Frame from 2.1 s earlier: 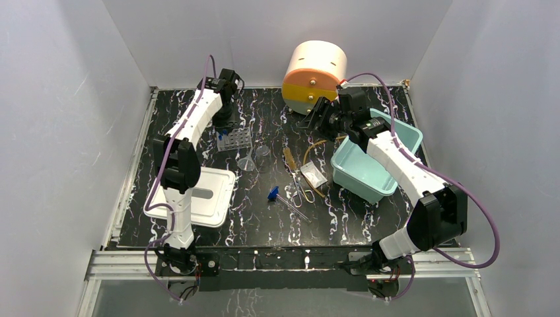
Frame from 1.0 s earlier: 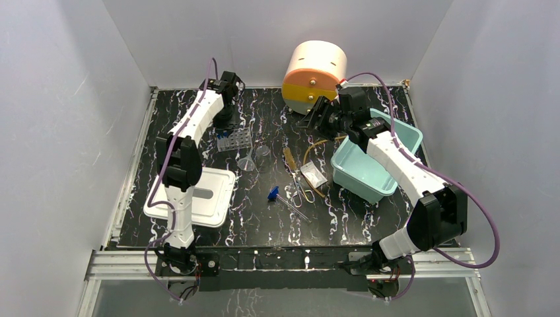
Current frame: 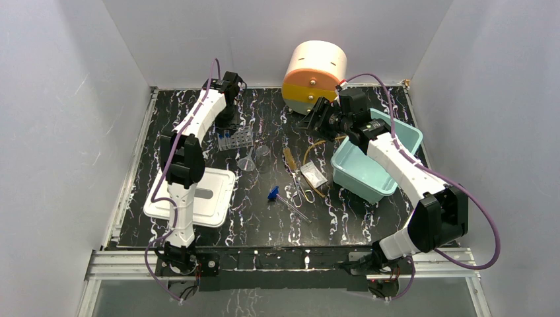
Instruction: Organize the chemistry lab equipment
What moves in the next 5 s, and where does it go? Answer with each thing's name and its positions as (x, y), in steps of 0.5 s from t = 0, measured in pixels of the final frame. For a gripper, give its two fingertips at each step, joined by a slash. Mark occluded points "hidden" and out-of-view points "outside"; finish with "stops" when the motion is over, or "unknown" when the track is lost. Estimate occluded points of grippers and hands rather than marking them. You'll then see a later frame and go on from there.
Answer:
graduated cylinder with blue base: (289, 205) (289, 205) (289, 205) (289, 205) (289, 205) (289, 205) (286, 202) (299, 191) (321, 178) (343, 164) (354, 158)
left gripper: (222, 133)/(233, 132) (222, 130)/(233, 129) (227, 134)/(239, 132) (238, 146)/(247, 142) (233, 145)/(243, 138) (227, 143)/(237, 134) (226, 142)/(237, 134) (227, 142)/(238, 134) (230, 141)/(240, 133) (232, 140)/(243, 133) (234, 140)/(245, 133)
right gripper: (300, 125)/(308, 133) (300, 126)/(308, 133) (302, 131)/(310, 137) (294, 156)/(304, 163) (275, 200)/(286, 207) (278, 208)/(287, 210) (277, 199)/(283, 197) (292, 188)/(298, 187) (317, 176)/(323, 177) (342, 164)/(348, 167) (348, 152)/(356, 156)

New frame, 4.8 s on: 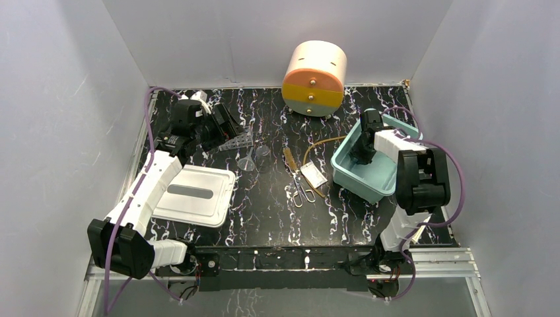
brown test tube brush: (292, 165) (292, 165) (292, 165) (292, 165) (292, 165) (292, 165) (292, 164) (291, 162) (292, 140) (338, 99) (355, 108)
right gripper: (354, 158)/(361, 162) (341, 145)/(350, 149) (327, 132)/(338, 136) (316, 134)/(327, 137) (306, 148)/(316, 150) (296, 161)/(305, 163) (291, 169)/(298, 169) (291, 167)/(296, 168) (293, 151)/(298, 151) (332, 122)/(337, 123) (348, 128)/(353, 130)

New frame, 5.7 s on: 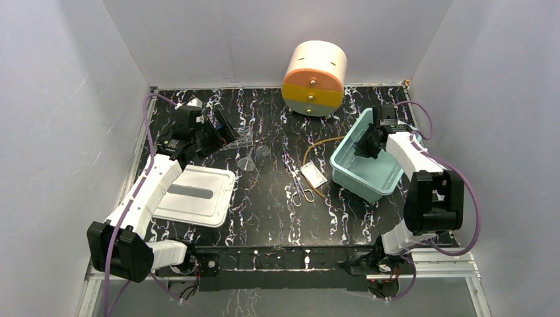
metal crucible tongs: (297, 184) (297, 184) (297, 184) (297, 184) (297, 184) (297, 184) (297, 184) (298, 178) (297, 155) (296, 146) (297, 143)
left gripper: (229, 144)/(240, 137) (230, 145)/(241, 138) (228, 146)/(239, 139) (228, 146)/(238, 139) (227, 146)/(238, 139) (229, 146)/(240, 140) (229, 146)/(240, 140) (235, 150)/(247, 143) (257, 168)/(273, 159) (276, 171)/(288, 166) (283, 170)/(290, 166)
right gripper: (355, 153)/(360, 156) (354, 149)/(364, 154) (348, 117)/(358, 123) (293, 135)/(304, 136) (284, 161)/(295, 161) (287, 171)/(297, 170) (290, 175)/(297, 173) (292, 171)/(297, 170) (292, 156)/(297, 157) (293, 149)/(297, 151) (293, 146)/(297, 147)

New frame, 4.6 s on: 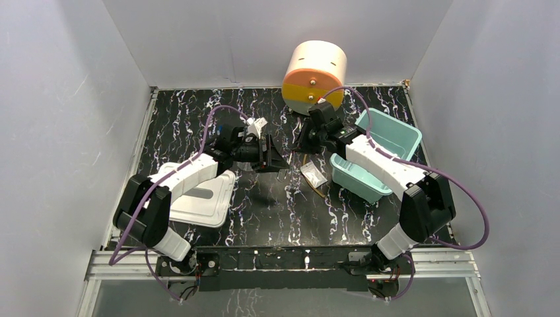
metal crucible tongs: (296, 145) (299, 142) (308, 134) (317, 127) (339, 123) (374, 136) (374, 160) stops
left gripper: (280, 171)/(291, 167) (283, 168)/(290, 163) (284, 159)/(291, 153) (285, 149)/(292, 144) (285, 145)/(291, 140) (282, 152)/(288, 148) (281, 155)/(287, 152) (279, 157)/(285, 154) (278, 157)/(285, 156) (269, 154)/(276, 150) (255, 150)/(263, 144)
right gripper: (293, 148)/(297, 150) (295, 143)/(299, 145) (305, 133)/(308, 136) (314, 123)/(317, 126) (337, 118)/(340, 122) (372, 132)/(376, 135) (372, 155)/(377, 157) (370, 164)/(375, 166) (367, 155)/(378, 161) (336, 148)/(348, 152) (301, 145)/(313, 147)

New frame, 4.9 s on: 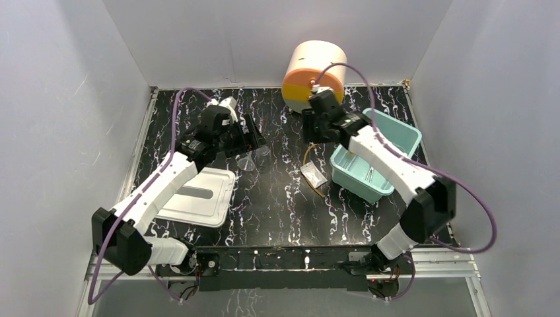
small white plastic packet: (313, 174) (313, 174) (313, 176) (313, 175) (314, 174) (305, 162) (295, 148) (284, 138) (271, 127) (263, 126) (261, 130)
left gripper: (258, 151)/(267, 144) (234, 150)/(244, 142) (234, 150)/(244, 143) (234, 150)/(244, 143) (234, 150)/(244, 143) (239, 150)/(249, 143) (249, 148)/(261, 140) (258, 143)/(267, 136) (263, 139)/(269, 134) (265, 134)/(268, 131) (265, 128)/(267, 126)
right gripper: (304, 142)/(315, 144) (287, 163)/(299, 163) (288, 173)/(300, 172) (294, 172)/(302, 170) (298, 170)/(303, 167) (295, 156)/(300, 155) (292, 139)/(296, 139) (284, 126)/(287, 128) (274, 116)/(277, 118) (269, 112)/(272, 115) (269, 117)/(273, 121)

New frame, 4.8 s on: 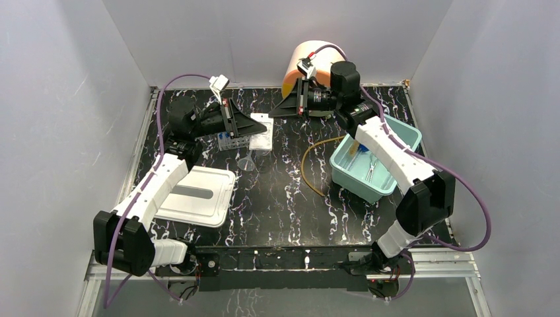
small white plastic packet: (261, 131) (261, 128) (262, 122) (277, 114) (329, 102) hidden (383, 163) (384, 163) (384, 163) hidden hidden
left gripper: (265, 130)/(267, 128) (266, 126)/(268, 124) (266, 120)/(268, 118) (263, 125)/(269, 118) (254, 139)/(266, 128) (248, 148)/(261, 140) (248, 149)/(261, 141) stops
right gripper: (269, 114)/(272, 117) (269, 121)/(274, 125) (267, 125)/(271, 128) (280, 120)/(283, 123) (329, 107)/(331, 110) (373, 146)/(377, 149) (378, 162)/(384, 163) (366, 143)/(379, 147) (323, 130)/(336, 133) (298, 143)/(310, 144) (296, 153)/(308, 153)

